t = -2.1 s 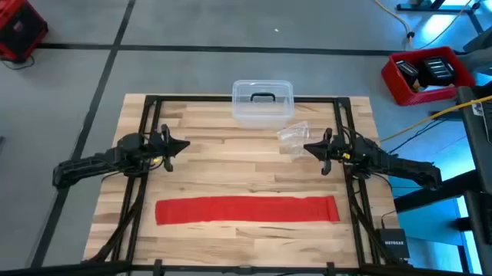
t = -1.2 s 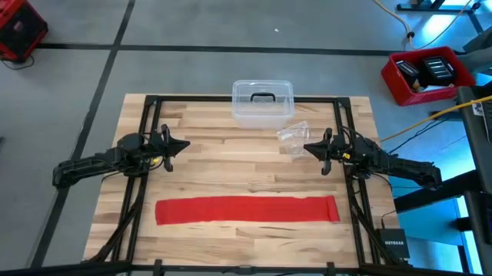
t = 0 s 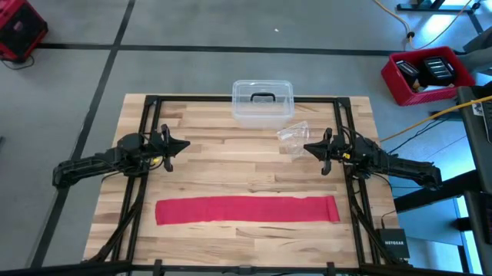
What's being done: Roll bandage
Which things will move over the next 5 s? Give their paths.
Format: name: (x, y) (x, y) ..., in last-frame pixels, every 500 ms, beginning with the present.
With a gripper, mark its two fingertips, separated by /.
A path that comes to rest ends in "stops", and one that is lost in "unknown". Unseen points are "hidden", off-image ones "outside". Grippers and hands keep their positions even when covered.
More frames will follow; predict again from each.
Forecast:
robot's left gripper: (191, 145)/(191, 145) (191, 145)/(191, 145) (191, 145)/(191, 145) (191, 145)/(191, 145) (191, 145)/(191, 145) (188, 140)/(188, 140) (183, 133)/(183, 133) (192, 127)/(192, 127) (221, 154)/(221, 154) (229, 160)/(229, 160) (229, 160)/(229, 160)
robot's right gripper: (304, 148)/(304, 147) (304, 148)/(304, 147) (304, 148)/(304, 147) (304, 148)/(304, 147) (304, 148)/(304, 147) (304, 148)/(304, 147) (304, 148)/(304, 147) (308, 137)/(308, 136) (306, 164)/(306, 164) (311, 198)/(311, 198) (329, 205)/(329, 205)

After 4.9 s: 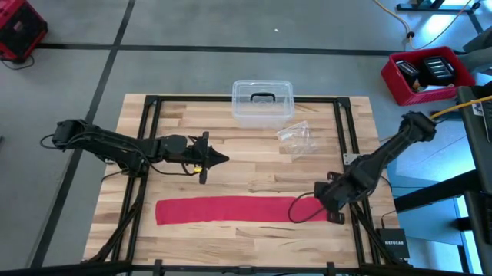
red bandage: (248, 209) (248, 209) (248, 209) (248, 209) (248, 209) (248, 209) (248, 209) (244, 205) (240, 197) (233, 199) (229, 201)
robot's left gripper: (229, 160)/(229, 160) (229, 160)/(229, 160) (229, 159)/(229, 159) (229, 159)/(229, 159) (229, 159)/(229, 159) (230, 159)/(230, 159) (230, 155)/(230, 155) (237, 140)/(237, 140) (245, 143)/(244, 147) (269, 148)/(269, 157) (265, 154)/(264, 162)
robot's right gripper: (326, 205)/(326, 205) (332, 206)/(332, 205) (330, 209)/(334, 202) (331, 211)/(336, 205) (326, 212)/(332, 204) (327, 208)/(334, 201) (328, 205)/(331, 200) (313, 179)/(315, 173) (298, 154)/(300, 149) (281, 163)/(282, 156) (275, 170)/(274, 164)

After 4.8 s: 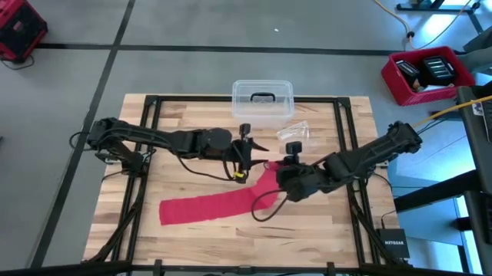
red bandage: (229, 201) (229, 201) (229, 202) (229, 202) (230, 201) (234, 196) (238, 185) (239, 173) (240, 170) stops
robot's left gripper: (268, 152)/(268, 160) (264, 159)/(263, 167) (266, 163)/(265, 171) (266, 164)/(265, 171) (266, 170)/(265, 172) (264, 158)/(264, 159) (264, 138)/(264, 139) (260, 116)/(260, 117) (259, 124)/(260, 125) stops
robot's right gripper: (276, 169)/(276, 163) (274, 170)/(274, 164) (274, 174)/(274, 168) (271, 177)/(271, 170) (271, 179)/(270, 172) (298, 175)/(300, 164) (299, 173)/(302, 163) (282, 166)/(283, 157) (275, 159)/(276, 149) (265, 158)/(267, 150) (265, 164)/(265, 164)

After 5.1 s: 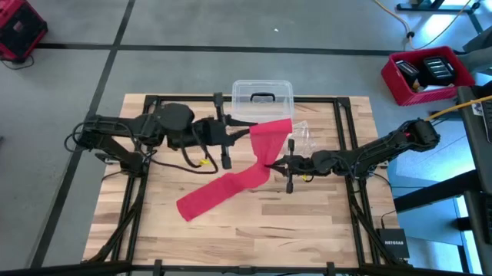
red bandage: (243, 171) (240, 172) (239, 171) (239, 170) (240, 169) (242, 169) (242, 165) (246, 159) (257, 155) (259, 158) (257, 163)
robot's left gripper: (258, 124)/(258, 125) (256, 129)/(256, 130) (256, 126)/(256, 128) (256, 126)/(256, 127) (258, 123)/(258, 124) (260, 120)/(260, 122) (260, 118)/(260, 120) (259, 114)/(260, 115) (249, 93)/(249, 94) (252, 113)/(253, 114) (254, 121)/(254, 122)
robot's right gripper: (265, 165)/(265, 165) (263, 167)/(263, 161) (284, 165)/(285, 154) (273, 171)/(273, 161) (262, 173)/(263, 163) (257, 181)/(257, 171) (255, 170)/(257, 161) (254, 165)/(255, 164) (273, 175)/(273, 175) (272, 189)/(272, 186) (284, 178)/(284, 166)

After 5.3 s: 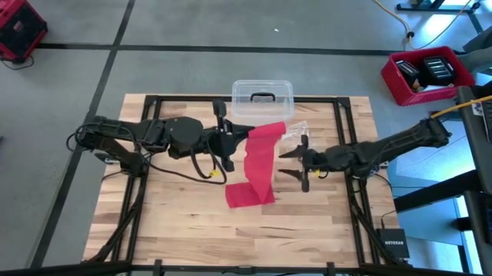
red bandage: (257, 166) (257, 165) (258, 164) (258, 164) (259, 163) (262, 160) (272, 165) (284, 181) (293, 176) (300, 155) (296, 150)
robot's left gripper: (255, 128)/(255, 129) (256, 128)/(256, 129) (256, 127)/(256, 129) (256, 127)/(257, 128) (256, 127)/(257, 128) (256, 112)/(256, 113) (252, 109)/(252, 110) (252, 135)/(251, 136) (249, 158)/(248, 159) (245, 175)/(245, 176) (246, 201)/(245, 202)
robot's right gripper: (278, 171)/(278, 158) (272, 177)/(271, 165) (272, 177)/(272, 165) (261, 175)/(263, 163) (260, 177)/(260, 168) (266, 194)/(266, 193) (279, 206)/(279, 206) (295, 208)/(294, 208) (310, 176)/(310, 175) (328, 114)/(328, 114) (322, 93)/(322, 93)

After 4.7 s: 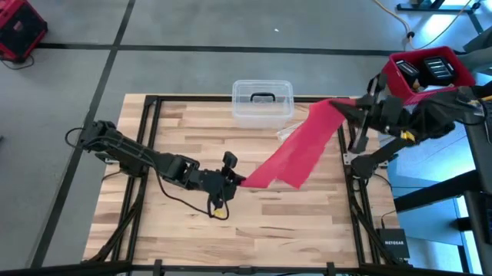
red bandage: (301, 147) (292, 152) (278, 157) (264, 158) (260, 156) (266, 149) (269, 141) (271, 133) (270, 143) (274, 136) (264, 135)
robot's left gripper: (245, 183)/(245, 184) (248, 205)/(247, 206) (248, 209)/(247, 210) (236, 185)/(236, 186) (235, 159)/(235, 160) (235, 155)/(235, 156) (234, 150)/(234, 151) stops
robot's right gripper: (330, 99)/(331, 98) (311, 95)/(311, 94) (283, 101)/(283, 101) (265, 121)/(265, 121) (263, 137)/(263, 137) (270, 135)/(271, 127) (273, 134)/(273, 127) (279, 117)/(280, 108) (293, 131)/(295, 121) (289, 115)/(293, 105) (286, 122)/(287, 111)

